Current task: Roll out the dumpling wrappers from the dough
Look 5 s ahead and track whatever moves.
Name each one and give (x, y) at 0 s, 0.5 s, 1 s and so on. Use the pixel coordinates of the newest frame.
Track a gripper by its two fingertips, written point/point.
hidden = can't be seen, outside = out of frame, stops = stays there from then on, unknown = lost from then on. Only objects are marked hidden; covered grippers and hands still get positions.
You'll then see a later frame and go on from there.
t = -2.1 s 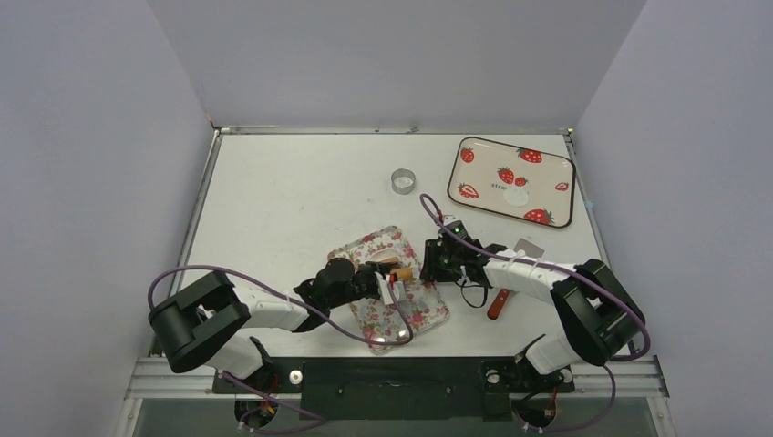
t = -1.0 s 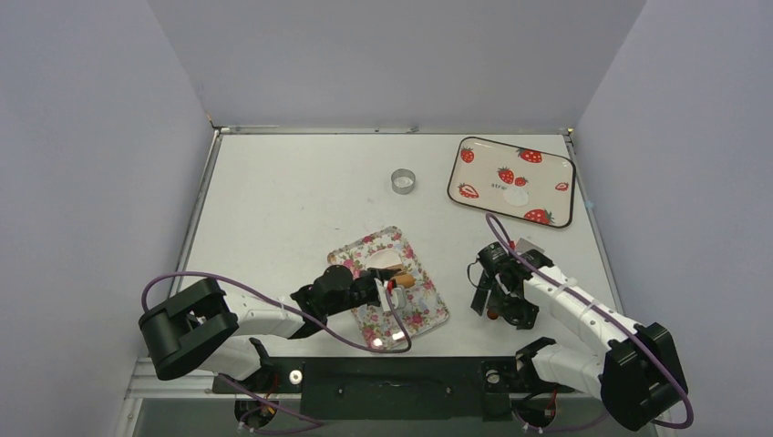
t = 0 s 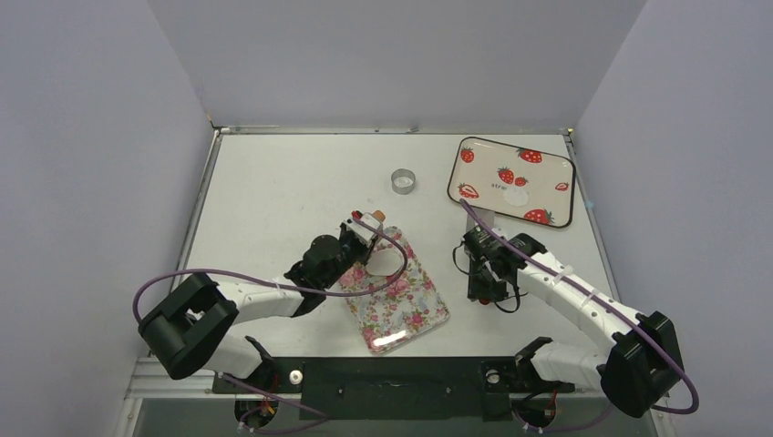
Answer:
wooden dough roller: (368, 234) (383, 245) (378, 240) (378, 240) (378, 241) (378, 241) (378, 241) (375, 239) (373, 237) (379, 239) (386, 242)
left gripper: (365, 226)/(374, 233) (380, 238)/(389, 246) (375, 233)/(383, 242) (374, 233)/(383, 241) (374, 234)/(383, 242) (374, 234)/(383, 243) (374, 234)/(383, 243) (372, 230)/(380, 239) (369, 228)/(379, 236) (376, 231)/(385, 239) (384, 233)/(392, 242)
right gripper: (477, 298)/(488, 299) (476, 307)/(487, 308) (475, 311)/(486, 313) (472, 306)/(484, 307) (447, 274)/(465, 275) (427, 263)/(443, 266) (415, 269)/(424, 274) (415, 274)/(423, 279) stops

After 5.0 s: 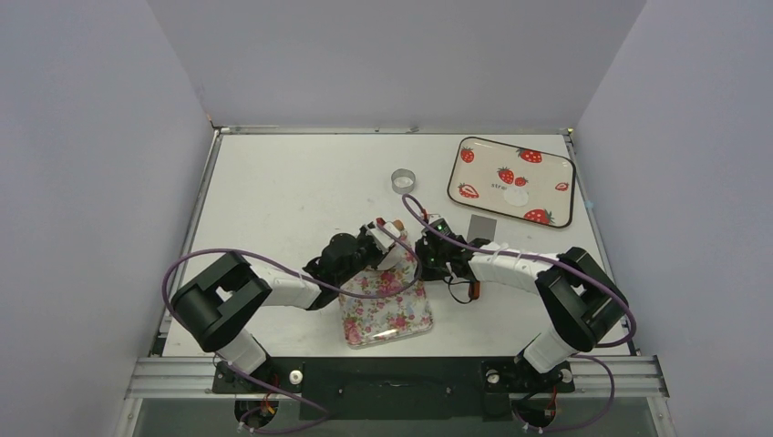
wooden dough roller: (385, 241) (395, 248) (397, 259) (398, 264) (400, 281) (380, 232) (378, 239) (376, 242) (367, 233) (372, 230) (386, 238)
left gripper: (383, 233)/(391, 241) (395, 237)/(402, 247) (396, 249)/(403, 259) (395, 253)/(402, 263) (399, 271)/(405, 281) (376, 222)/(385, 231) (374, 229)/(383, 237) (371, 233)/(381, 241) (363, 224)/(374, 230) (368, 222)/(379, 227) (382, 230)/(392, 236)

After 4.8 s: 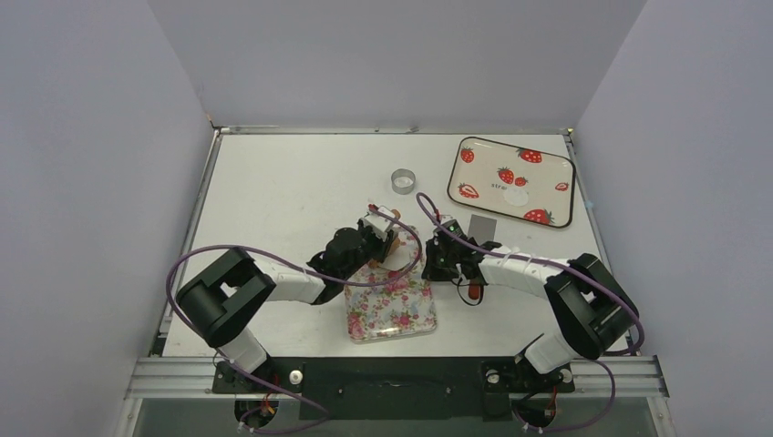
wooden dough roller: (386, 235) (386, 243) (377, 238) (386, 239) (396, 240) (403, 239) (406, 240) (400, 239) (390, 235) (382, 232) (376, 231)
left gripper: (382, 227)/(393, 233) (382, 234)/(391, 241) (372, 228)/(382, 236) (382, 229)/(391, 236) (391, 230)/(401, 237) (398, 230)/(409, 236) (399, 230)/(411, 235) (391, 228)/(403, 233) (380, 225)/(392, 229) (372, 221)/(384, 226) (366, 220)/(378, 223)

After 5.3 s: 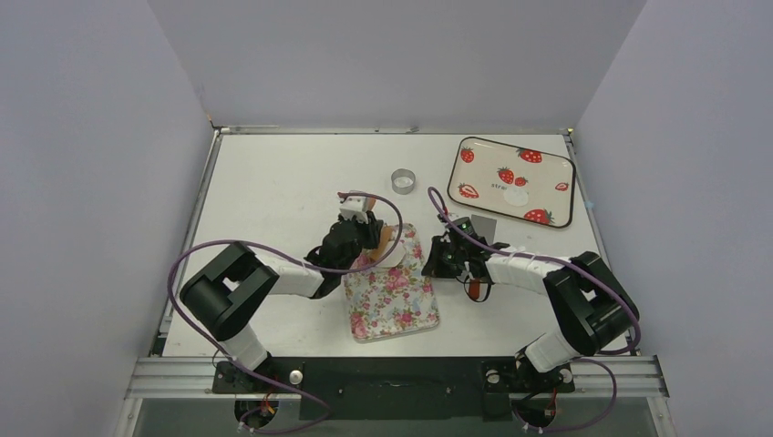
wooden dough roller: (374, 231) (365, 239) (358, 237) (373, 235) (373, 235) (371, 235) (366, 233) (357, 235) (346, 236) (380, 237) (396, 246)
left gripper: (365, 221)/(377, 223) (355, 227)/(367, 231) (353, 228)/(364, 233) (369, 226)/(380, 232) (367, 227)/(378, 233) (364, 226)/(376, 230) (359, 222)/(371, 225) (351, 223)/(363, 225) (341, 224)/(353, 228) (375, 227)/(383, 235) (396, 236)/(401, 247)

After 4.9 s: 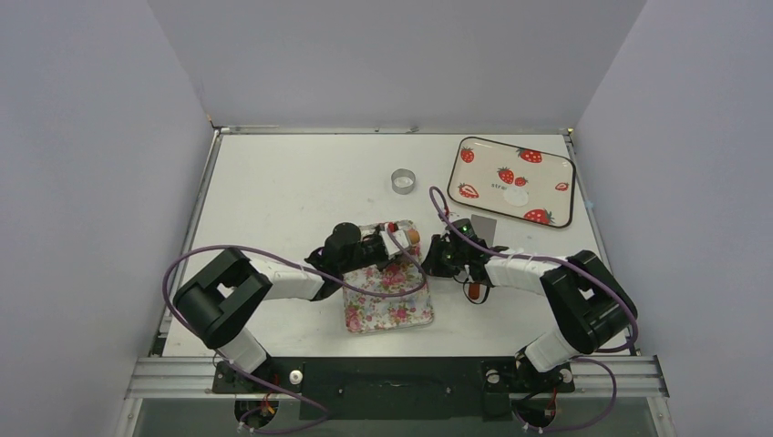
wooden dough roller: (396, 245) (395, 248) (392, 250) (384, 240) (384, 236) (389, 238) (393, 240) (402, 248) (400, 251) (393, 216) (400, 234)
left gripper: (396, 235)/(401, 246) (393, 238)/(399, 248) (387, 239)/(394, 249) (379, 228)/(387, 239) (378, 224)/(386, 233) (382, 227)/(390, 235) (386, 229)/(395, 237) (393, 235)/(403, 243) (393, 238)/(402, 247) (384, 205)/(394, 214) (392, 223)/(402, 231)

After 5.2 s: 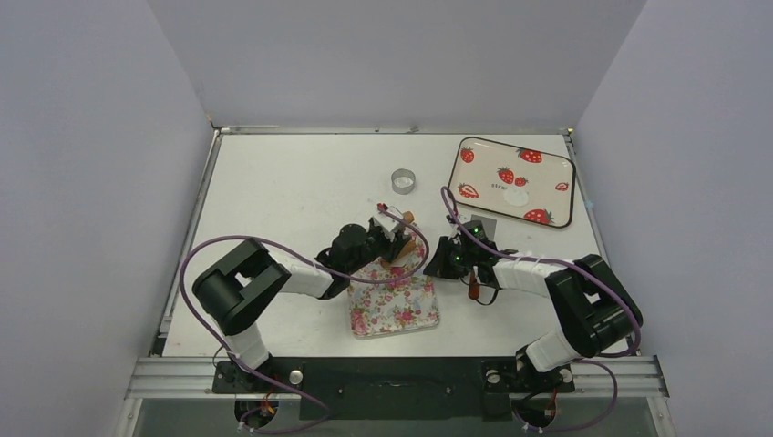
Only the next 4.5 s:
wooden dough roller: (402, 240) (405, 242) (411, 246) (410, 248) (402, 242) (389, 230) (385, 232) (383, 238) (372, 237) (391, 225)
left gripper: (395, 229)/(405, 237) (398, 231)/(408, 238) (403, 235)/(412, 243) (402, 237)/(411, 245) (396, 229)/(406, 238) (381, 217)/(392, 224) (375, 220)/(386, 226) (374, 227)/(384, 232) (365, 226)/(377, 230) (384, 216)/(395, 223)

